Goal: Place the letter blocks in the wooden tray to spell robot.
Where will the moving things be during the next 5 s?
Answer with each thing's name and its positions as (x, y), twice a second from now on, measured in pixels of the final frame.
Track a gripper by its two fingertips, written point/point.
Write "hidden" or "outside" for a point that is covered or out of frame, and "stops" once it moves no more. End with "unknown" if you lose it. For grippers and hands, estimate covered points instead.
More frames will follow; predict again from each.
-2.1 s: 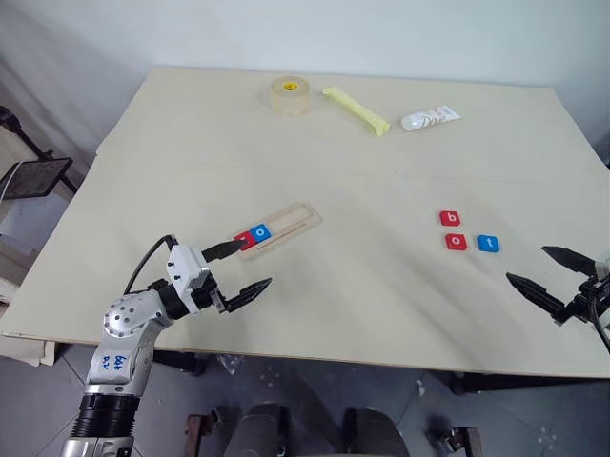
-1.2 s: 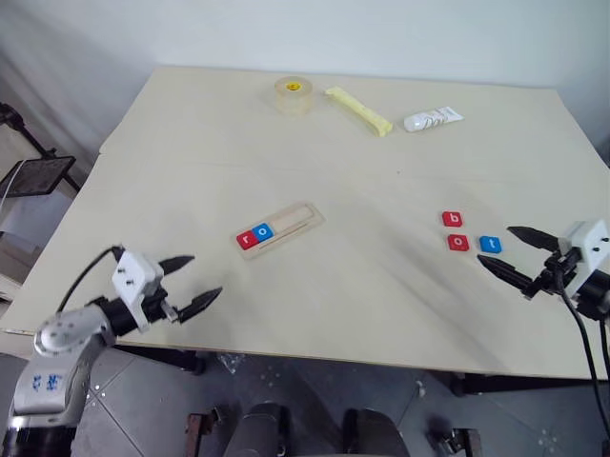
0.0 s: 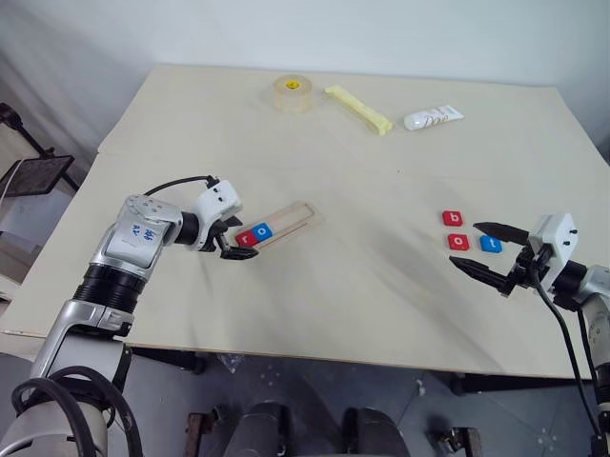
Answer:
wooden tray: (279, 229) (279, 229) (295, 230) (335, 242) (380, 264) (397, 278) (398, 282) (399, 282) (394, 281) (392, 280) (389, 279)
red letter r block: (247, 239) (247, 238) (262, 238) (298, 244) (341, 259) (358, 270) (359, 271) (360, 271) (356, 271) (354, 270) (351, 270)
blue letter o block: (262, 231) (263, 231) (278, 231) (318, 240) (363, 259) (380, 272) (380, 274) (381, 275) (377, 274) (375, 273) (372, 273)
left gripper: (243, 223)/(259, 252) (246, 225)/(261, 254) (260, 226)/(274, 255) (296, 232)/(306, 263) (341, 247)/(345, 280) (360, 257)/(360, 290) (354, 242)/(353, 281) (329, 198)/(332, 247) (303, 224)/(303, 273) (295, 231)/(294, 280) (299, 234)/(297, 284)
right gripper: (473, 225)/(449, 257) (473, 226)/(449, 257) (474, 226)/(450, 257) (482, 233)/(455, 264) (503, 248)/(472, 280) (523, 259)/(489, 289) (528, 253)/(492, 283) (549, 249)/(508, 273) (549, 244)/(510, 266) (548, 238)/(510, 260) (520, 218)/(483, 236)

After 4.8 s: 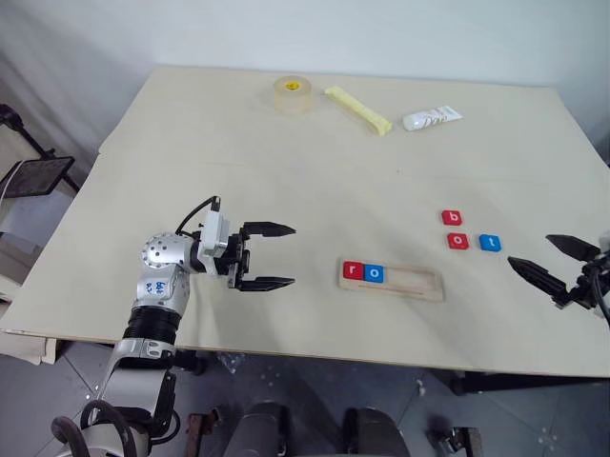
red letter b block: (451, 217) (446, 215) (445, 215) (460, 210) (463, 253) (463, 279) (463, 283) (464, 283) (467, 286) (450, 252) (417, 262)
left gripper: (296, 231)/(295, 280) (302, 239)/(300, 289) (299, 242)/(300, 293) (295, 241)/(295, 292) (292, 242)/(291, 293) (294, 244)/(293, 295) (295, 246)/(294, 297) (296, 257)/(294, 308) (296, 262)/(294, 314) (298, 257)/(297, 309) (299, 256)/(297, 308)
right gripper: (545, 236)/(507, 257) (482, 191)/(448, 205) (463, 202)/(435, 209) (469, 201)/(446, 207) (471, 246)/(448, 250) (474, 268)/(450, 271) (489, 269)/(452, 284) (484, 263)/(460, 293) (472, 274)/(462, 295) (451, 242)/(445, 262) (415, 249)/(413, 274)

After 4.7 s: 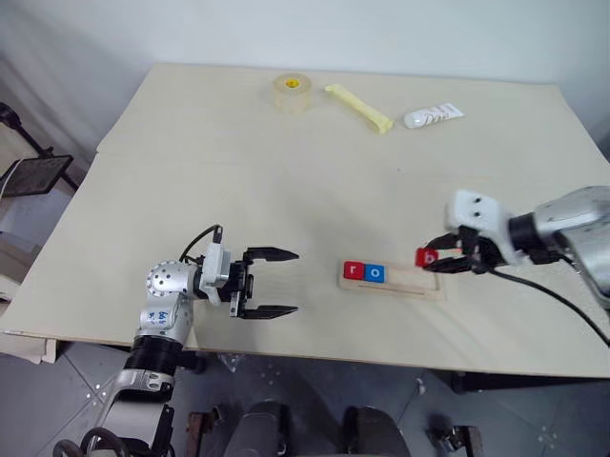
red letter b block: (427, 257) (410, 266) (393, 275) (395, 275) (397, 276) (392, 275) stops
left gripper: (300, 256)/(298, 308) (297, 256)/(296, 308) (295, 256)/(295, 308) (295, 255)/(295, 307) (296, 250)/(296, 301) (302, 243)/(300, 293) (300, 242)/(299, 292) (302, 243)/(300, 292) (301, 247)/(299, 297) (300, 252)/(298, 303) (298, 252)/(295, 303)
right gripper: (426, 245)/(422, 268) (408, 252)/(406, 278) (390, 260)/(390, 288) (407, 255)/(403, 293) (495, 246)/(468, 274) (538, 260)/(504, 284) (526, 250)/(491, 272) (501, 224)/(464, 244) (485, 229)/(454, 243) (468, 235)/(444, 243) (466, 245)/(443, 250)

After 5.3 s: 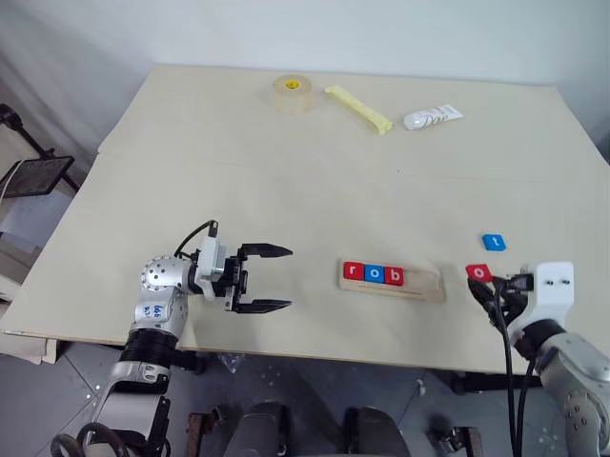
red letter o block: (478, 273) (478, 292) (476, 293) (476, 295) (470, 295) (446, 287) (422, 279) (413, 276) stops
left gripper: (293, 252)/(292, 302) (300, 251)/(298, 302) (298, 254)/(296, 304) (294, 262)/(292, 313) (290, 268)/(290, 319) (292, 265)/(293, 316) (294, 262)/(296, 313) (295, 259)/(298, 311) (296, 255)/(299, 307) stops
right gripper: (493, 277)/(468, 279) (493, 296)/(467, 297) (493, 290)/(458, 309) (482, 278)/(471, 314) (470, 284)/(468, 306) (446, 276)/(444, 297) (421, 269)/(420, 289) (415, 261)/(411, 286) (422, 250)/(414, 288) (509, 262)/(480, 286) (543, 249)/(502, 262)

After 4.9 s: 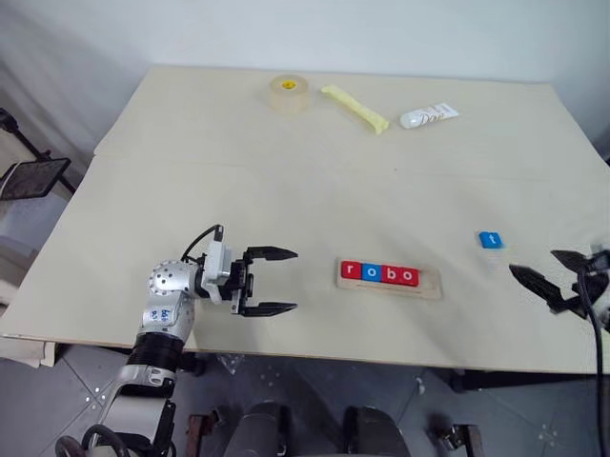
blue letter t block: (491, 240) (492, 241) (493, 244) (489, 262) (484, 285) (484, 285) (483, 284) (468, 274) (453, 270) (443, 273) (433, 276)
right gripper: (550, 251)/(509, 266) (515, 238)/(476, 245) (507, 240)/(478, 244) (502, 258)/(476, 260) (501, 283)/(462, 283) (492, 271)/(471, 298) (483, 270)/(476, 297) (467, 264)/(464, 284) (451, 257)/(447, 279) (438, 254)/(434, 282) (425, 252)/(421, 284)

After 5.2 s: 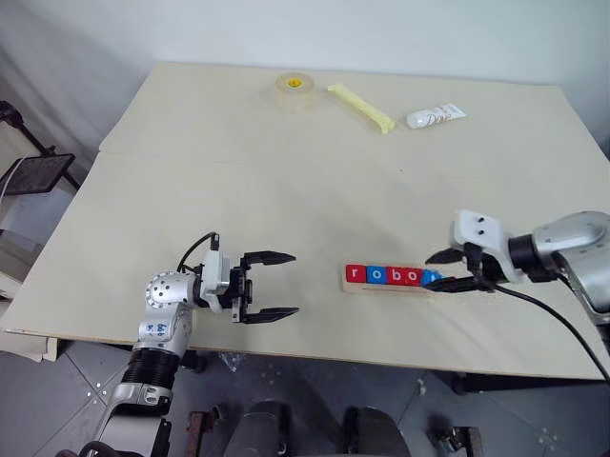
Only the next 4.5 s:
left gripper: (296, 258)/(299, 308) (296, 259)/(299, 309) (296, 260)/(299, 310) (299, 260)/(301, 310) (299, 259)/(301, 309) (299, 259)/(301, 309) (299, 259)/(301, 309) (299, 259)/(301, 309) (287, 249)/(291, 298) (271, 237)/(279, 283)
right gripper: (425, 262)/(423, 287) (427, 271)/(426, 286) (430, 280)/(428, 285) (417, 251)/(417, 254) (416, 266)/(416, 268) (418, 264)/(418, 267) (430, 269)/(430, 272) (444, 287)/(443, 289) (471, 285)/(467, 302) (505, 286)/(498, 321)

